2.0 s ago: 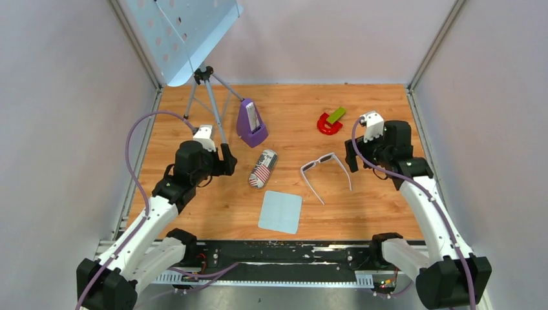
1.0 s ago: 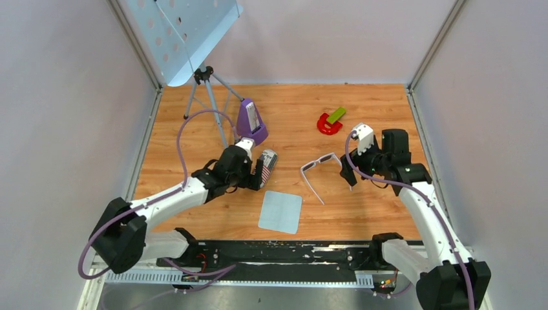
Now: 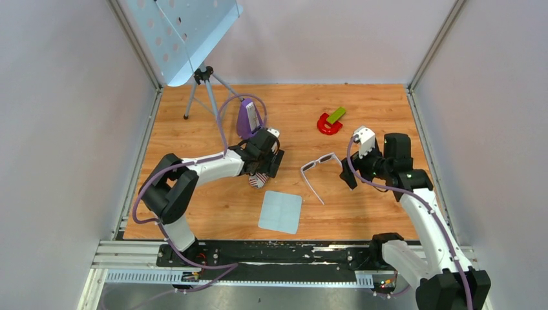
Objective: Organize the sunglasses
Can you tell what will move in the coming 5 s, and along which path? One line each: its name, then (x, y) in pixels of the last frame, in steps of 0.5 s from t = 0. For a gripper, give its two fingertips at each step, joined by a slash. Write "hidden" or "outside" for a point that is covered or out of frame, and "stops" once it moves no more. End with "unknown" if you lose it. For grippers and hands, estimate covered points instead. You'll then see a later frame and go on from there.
flag-patterned glasses case: (263, 169) (263, 169) (263, 169) (264, 169) (267, 169) (274, 172) (282, 174) (293, 172) (301, 175) stops
robot's left gripper: (253, 162)/(273, 170) (253, 164)/(271, 172) (254, 166)/(271, 173) (256, 163)/(272, 170) (257, 163)/(272, 170) (262, 166)/(276, 172) (276, 171)/(286, 178) (296, 166)/(300, 172) (303, 171)/(306, 177) stops
robot's right gripper: (341, 175)/(359, 161) (341, 176)/(359, 162) (341, 177)/(360, 163) (342, 177)/(360, 163) (341, 178)/(359, 164) (341, 179)/(359, 165) (328, 175)/(338, 159) (318, 174)/(321, 163) (307, 172)/(308, 161) (307, 169)/(307, 165) (309, 177)/(308, 168)

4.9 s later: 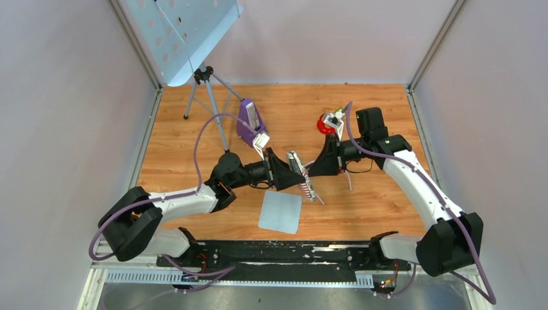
flag-patterned glasses case: (301, 176) (305, 180) (307, 182) (307, 184) (298, 179) (283, 172) (294, 175) (295, 174) (294, 175) (291, 179) (296, 180)
robot's left gripper: (301, 172)/(305, 178) (306, 176)/(308, 183) (307, 179)/(309, 185) (308, 180)/(309, 187) (298, 172)/(304, 180) (276, 167)/(288, 171) (292, 170)/(300, 175) (294, 170)/(301, 174) (292, 171)/(299, 175) (287, 175)/(295, 177) (292, 175)/(299, 178)
robot's right gripper: (308, 174)/(308, 171) (305, 179)/(303, 166) (303, 181)/(302, 168) (303, 175)/(302, 168) (305, 171)/(304, 163) (305, 171)/(305, 171) (303, 171)/(307, 162) (301, 167)/(308, 159) (300, 166)/(310, 159) (303, 170)/(315, 166) (308, 169)/(322, 164)

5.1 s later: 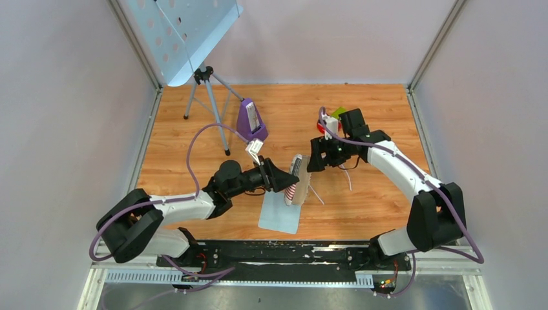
flag-patterned glasses case: (297, 180) (302, 187) (309, 195) (313, 198) (315, 198) (311, 196) (308, 192) (282, 177) (266, 167) (268, 164) (270, 162)
robot's left gripper: (292, 176)/(299, 178) (296, 181)/(303, 186) (305, 192)/(311, 196) (312, 189)/(317, 191) (318, 186)/(318, 183) (313, 185)/(312, 179) (285, 181)/(294, 178) (216, 186)/(230, 178) (202, 199)/(218, 186) (205, 190)/(220, 180) (208, 189)/(222, 180)
robot's right gripper: (308, 169)/(322, 164) (321, 177)/(328, 161) (323, 180)/(318, 163) (324, 186)/(318, 174) (317, 176)/(315, 173) (316, 172)/(316, 172) (314, 173)/(314, 173) (287, 166)/(287, 166) (273, 154)/(273, 154) (277, 156)/(277, 156) (279, 157)/(279, 153)

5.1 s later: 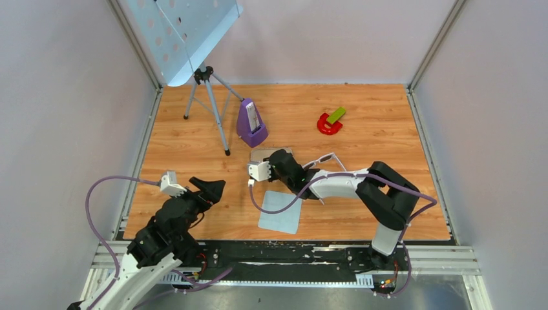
robot's left gripper: (209, 188)/(222, 179) (211, 188)/(226, 181) (238, 187)/(249, 188) (258, 184)/(265, 187) (256, 186)/(266, 191) (241, 189)/(252, 190) (240, 187)/(251, 188) (239, 187)/(251, 188) (243, 189)/(253, 190) (253, 182)/(263, 183) (263, 184)/(269, 185)
robot's right gripper: (279, 157)/(279, 153) (281, 150)/(282, 145) (313, 152)/(316, 144) (316, 184)/(317, 181) (305, 199)/(306, 197) (299, 197)/(300, 194) (298, 198)/(299, 195) (299, 199)/(299, 197) (299, 198)/(299, 198) (300, 194)/(300, 194) (304, 189)/(306, 181)

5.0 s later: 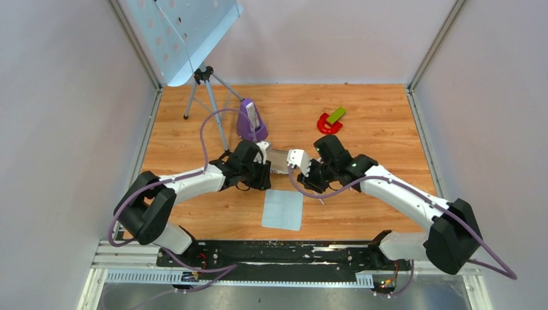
robot's right gripper: (305, 187)/(307, 180) (311, 187)/(313, 180) (311, 188)/(314, 181) (311, 191)/(313, 184) (304, 197)/(305, 190) (297, 196)/(297, 190) (300, 191)/(301, 185) (298, 195)/(297, 189) (299, 195)/(299, 190) (298, 192)/(298, 192) (299, 189)/(299, 188)

